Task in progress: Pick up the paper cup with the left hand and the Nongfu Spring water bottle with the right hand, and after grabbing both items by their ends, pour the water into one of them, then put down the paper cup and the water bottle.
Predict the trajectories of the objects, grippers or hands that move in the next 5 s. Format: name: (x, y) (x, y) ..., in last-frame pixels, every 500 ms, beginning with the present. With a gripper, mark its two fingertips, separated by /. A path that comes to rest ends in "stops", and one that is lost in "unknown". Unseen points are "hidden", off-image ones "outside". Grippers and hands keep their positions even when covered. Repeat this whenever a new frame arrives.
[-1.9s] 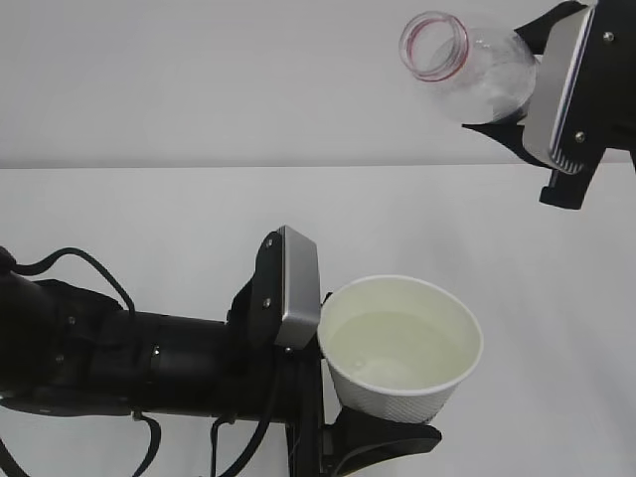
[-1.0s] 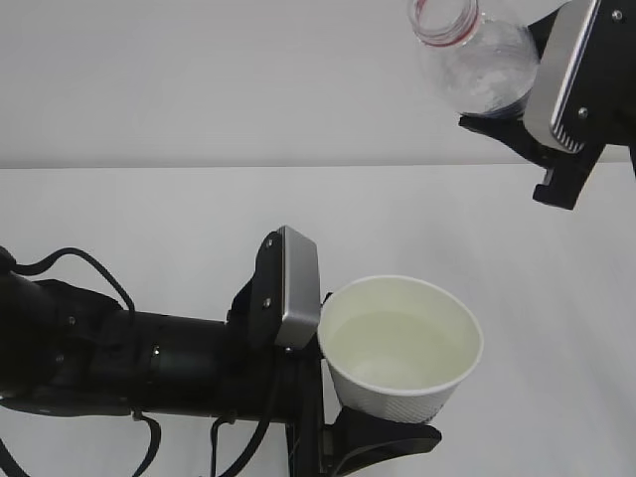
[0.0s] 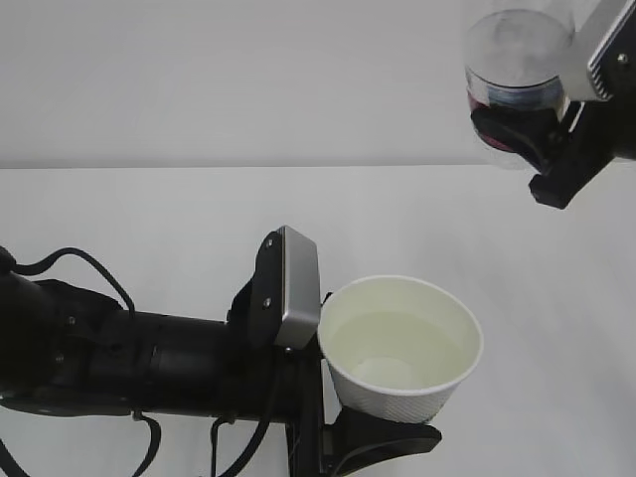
white paper cup: (396, 358) (396, 358) (396, 358) (396, 358) (395, 353) (391, 333) (377, 298) (354, 263) (318, 234) (286, 210) (261, 194)
clear water bottle with red label: (519, 61) (546, 60) (574, 67) (603, 94) (625, 137) (627, 147) stops
robot's left gripper: (413, 356)/(433, 433) (413, 356)/(433, 433) (413, 356)/(433, 433) (413, 356)/(433, 433) (413, 356)/(433, 433) (408, 348)/(431, 421) (391, 304)/(425, 360) (372, 271)/(410, 316) (340, 247)/(379, 283) (296, 222)/(334, 248) (271, 207)/(310, 229)
robot's right gripper: (477, 116)/(512, 66) (501, 104)/(543, 64) (525, 103)/(573, 73) (559, 116)/(611, 99) (592, 161)/outside (597, 165)/outside stops

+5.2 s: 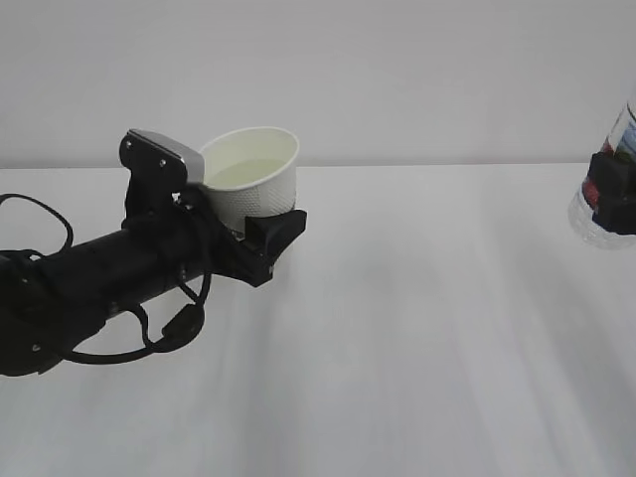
white paper cup: (251, 188) (246, 195) (240, 197) (202, 184) (162, 172) (127, 165) (87, 161) (58, 157) (57, 158) (61, 172) (67, 191)
clear water bottle with red label: (628, 149) (626, 153) (618, 148) (618, 148) (618, 148) (618, 148) (618, 148) (618, 148) (618, 148) (616, 153) (612, 160)
robot's left gripper: (263, 203)/(303, 222) (251, 207)/(292, 227) (242, 207)/(282, 226) (199, 194)/(239, 208) (167, 186)/(209, 197) (136, 181)/(179, 188) (94, 176)/(138, 179) (61, 174)/(107, 174) (61, 166)/(107, 167) (68, 193)/(113, 193) (69, 221)/(112, 219)
robot's right gripper: (597, 166)/outside (595, 168)/outside (586, 165)/outside (586, 164)/outside (586, 164)/outside (586, 164)/outside (586, 164)/outside (586, 164)/outside (586, 164)/outside (586, 165)/outside (572, 187)/(624, 182)

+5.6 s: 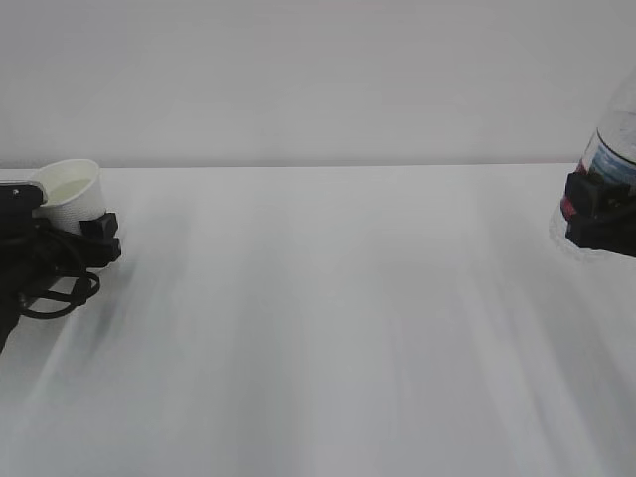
clear water bottle with red label: (608, 168) (608, 168) (608, 168) (608, 168) (608, 168) (608, 168) (608, 168) (603, 166) (589, 153) (579, 143) (561, 167)
robot's left gripper: (73, 223)/(115, 221) (66, 219)/(120, 216) (51, 234)/(108, 231) (38, 248)/(96, 246) (20, 255)/(80, 254) outside/(51, 230) outside/(37, 236) outside/(41, 237) outside/(43, 238) stops
robot's right gripper: (573, 185)/(624, 179) (573, 185)/(624, 179) (573, 185)/(624, 179) (573, 185)/(624, 179) (573, 185)/(624, 179) (573, 185)/(624, 179) (573, 184)/(624, 179) (567, 187)/(617, 184) (549, 177)/(596, 174) (531, 175)/(577, 172) (519, 197)/(562, 194)

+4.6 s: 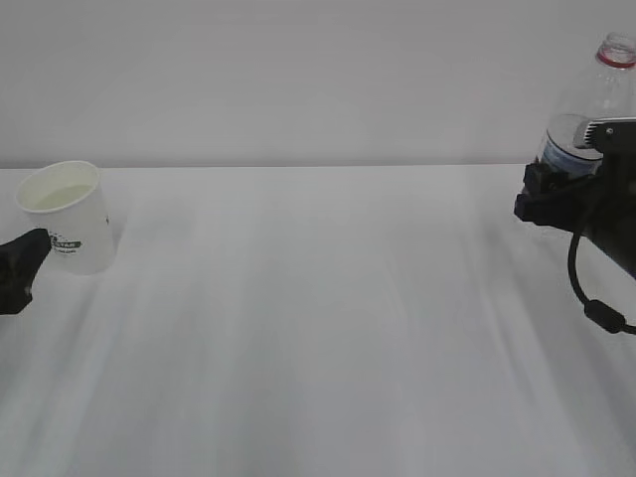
clear water bottle with red label: (577, 142) (559, 171) (552, 174) (548, 174) (544, 178) stops
robot's left gripper: outside/(45, 238) outside/(48, 239) outside/(51, 240) outside/(51, 240) outside/(51, 240) outside/(51, 240) outside/(51, 240) outside/(51, 240) outside/(18, 192) outside outside
robot's right gripper: (530, 177)/(575, 174) (518, 201)/(561, 198) (512, 203)/(554, 200) (507, 202)/(548, 199) (502, 206)/(548, 204) (497, 204)/(553, 203) (502, 193)/(560, 192) (522, 204)/(583, 203) (541, 177)/(606, 176) (559, 155)/(626, 155) (583, 121)/outside

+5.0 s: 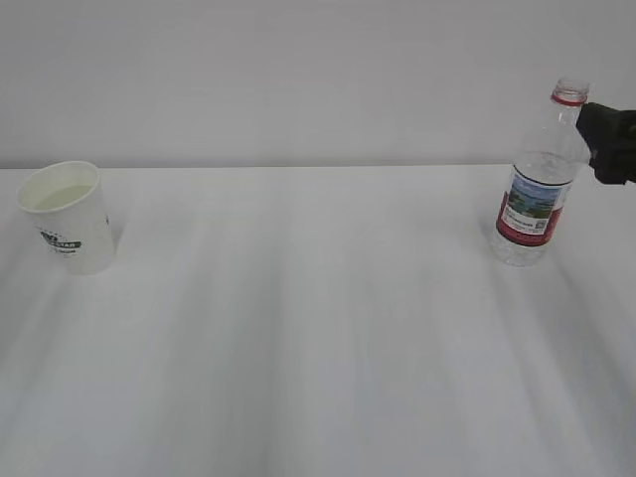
robot's right gripper: (583, 121)/outside (615, 103)/outside outside outside outside outside stops

